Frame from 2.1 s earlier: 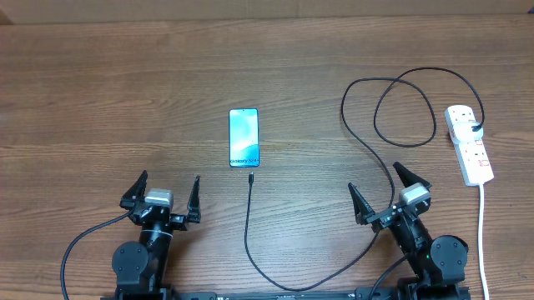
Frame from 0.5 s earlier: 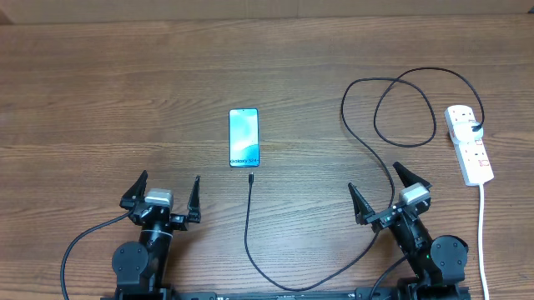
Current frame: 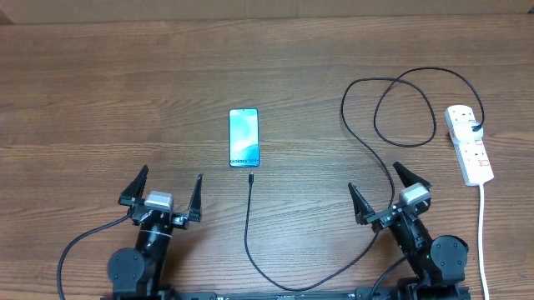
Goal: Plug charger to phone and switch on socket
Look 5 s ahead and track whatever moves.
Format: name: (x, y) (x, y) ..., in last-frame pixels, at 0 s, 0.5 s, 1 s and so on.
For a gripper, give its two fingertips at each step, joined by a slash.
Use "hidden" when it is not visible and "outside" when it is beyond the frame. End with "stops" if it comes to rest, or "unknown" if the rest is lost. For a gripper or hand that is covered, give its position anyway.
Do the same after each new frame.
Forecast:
robot's left gripper: (148, 167)/(195, 175) (107, 177)/(173, 193) (109, 133)/(170, 143) (139, 125)/(187, 117) (178, 126)/(178, 126) (223, 131)/(225, 131) (252, 141)/(252, 141) (263, 148)/(263, 148) (258, 138)/(258, 138) (252, 128)/(253, 128) (249, 139)/(251, 138)

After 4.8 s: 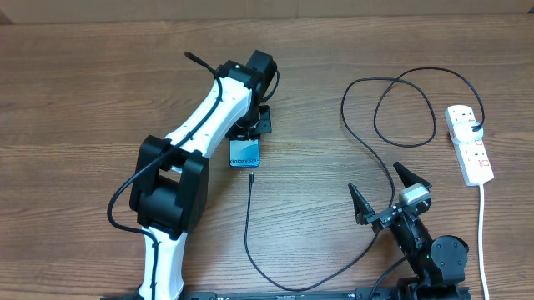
blue-screen smartphone: (244, 137) (247, 136) (250, 136) (255, 136) stops
robot's left gripper: (249, 137)/(250, 137) (247, 143)/(252, 143) (239, 143)/(258, 141) (231, 144)/(266, 140) (231, 144)/(267, 140) (228, 147)/(264, 142) (229, 141)/(266, 137) (234, 129)/(270, 126) (229, 136)/(265, 128) (232, 135)/(268, 126) (234, 133)/(270, 125)

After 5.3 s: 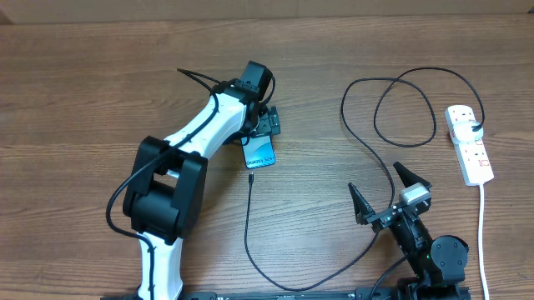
blue-screen smartphone: (256, 138) (254, 139) (252, 141) (251, 143) (251, 143) (250, 143) stops
robot's left gripper: (234, 135)/(270, 128) (235, 142)/(266, 134) (236, 144)/(263, 137) (232, 147)/(265, 139) (233, 138)/(268, 129) (230, 143)/(265, 134) (233, 147)/(258, 140) stops

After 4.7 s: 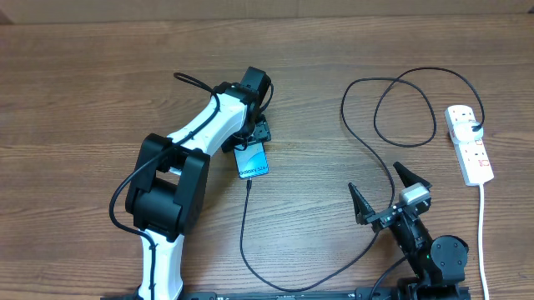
blue-screen smartphone: (249, 148) (249, 147) (251, 139) (255, 134) (262, 135) (265, 136) (277, 132) (280, 131) (280, 131) (273, 135) (265, 140)
robot's left gripper: (233, 146)/(259, 139) (235, 145)/(259, 139) (233, 141)/(257, 136) (242, 132)/(267, 126) (249, 133)/(274, 127) (250, 132)/(276, 125) (252, 130)/(275, 124) (252, 127)/(287, 119) (258, 125)/(292, 118) (260, 133)/(284, 129) (244, 145)/(270, 143)
robot's right gripper: (353, 184)/(394, 164) (353, 184)/(394, 164) (353, 184)/(394, 164) (353, 184)/(394, 164) (348, 189)/(387, 163) (348, 157)/(382, 133) (320, 130)/(341, 125) (327, 141)/(356, 145) (335, 141)/(368, 145) stops

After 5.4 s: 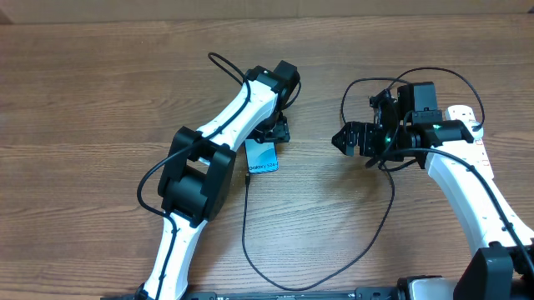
robot's right gripper: (335, 141)/(368, 145) (335, 141)/(368, 145) (335, 141)/(368, 145) (335, 141)/(368, 145) (335, 141)/(368, 145) (335, 141)/(368, 145) (335, 141)/(368, 145) (335, 136)/(368, 139) (327, 138)/(357, 142) (325, 139)/(354, 143) (322, 140)/(348, 144)

